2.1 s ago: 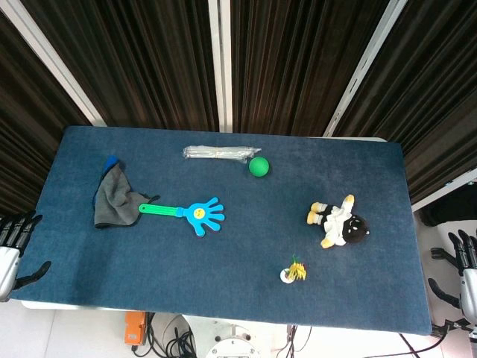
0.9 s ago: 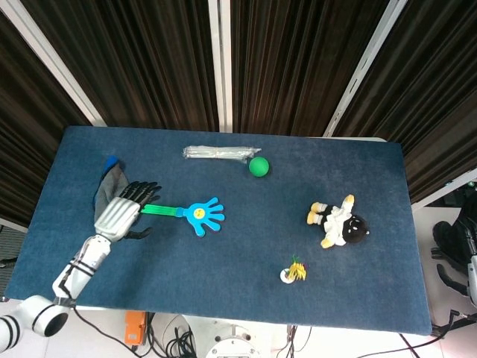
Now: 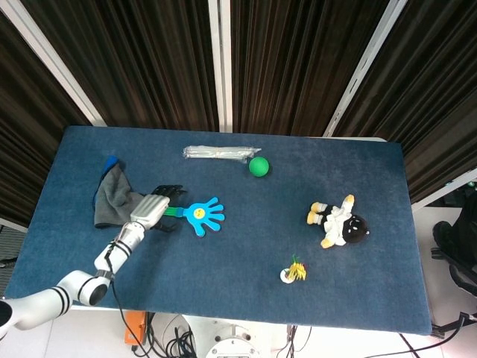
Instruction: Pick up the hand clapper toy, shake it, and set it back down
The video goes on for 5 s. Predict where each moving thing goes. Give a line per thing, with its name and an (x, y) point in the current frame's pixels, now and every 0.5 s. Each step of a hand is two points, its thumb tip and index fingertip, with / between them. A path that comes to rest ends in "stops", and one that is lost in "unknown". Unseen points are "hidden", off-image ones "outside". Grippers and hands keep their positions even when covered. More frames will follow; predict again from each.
hand clapper toy: (188, 214) (188, 214) (188, 214) (188, 212) (188, 206) (188, 203) (188, 200) (186, 198) (184, 198) (172, 175) (171, 169)
left robot hand: (176, 227)/(186, 192) (179, 224)/(189, 200) (180, 221)/(188, 203) (180, 218)/(185, 204) (181, 213)/(183, 202) (182, 213)/(186, 199) (183, 211)/(186, 196) (182, 208)/(180, 197) (179, 208)/(177, 196) (175, 188)/(168, 184) (171, 185)/(165, 179)

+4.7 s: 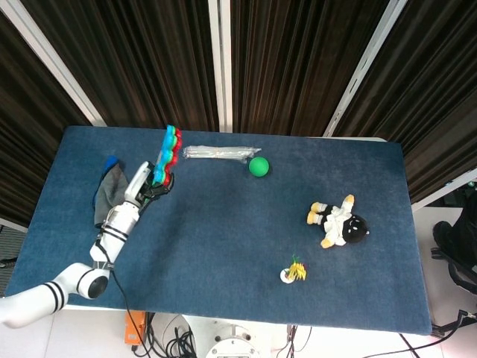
hand clapper toy: (165, 161) (175, 175) (182, 200) (145, 156) (161, 160) (183, 192) (190, 202) (179, 173) (189, 209) (199, 220) (213, 209)
left robot hand: (172, 176)/(162, 177) (171, 192)/(166, 181) (169, 202)/(172, 191) (160, 170)/(152, 170) (169, 175)/(159, 174) (178, 201)/(176, 194) (184, 209)/(182, 201) (181, 194)/(172, 186) (178, 216)/(180, 204) (186, 221)/(189, 210) (202, 217)/(200, 197)

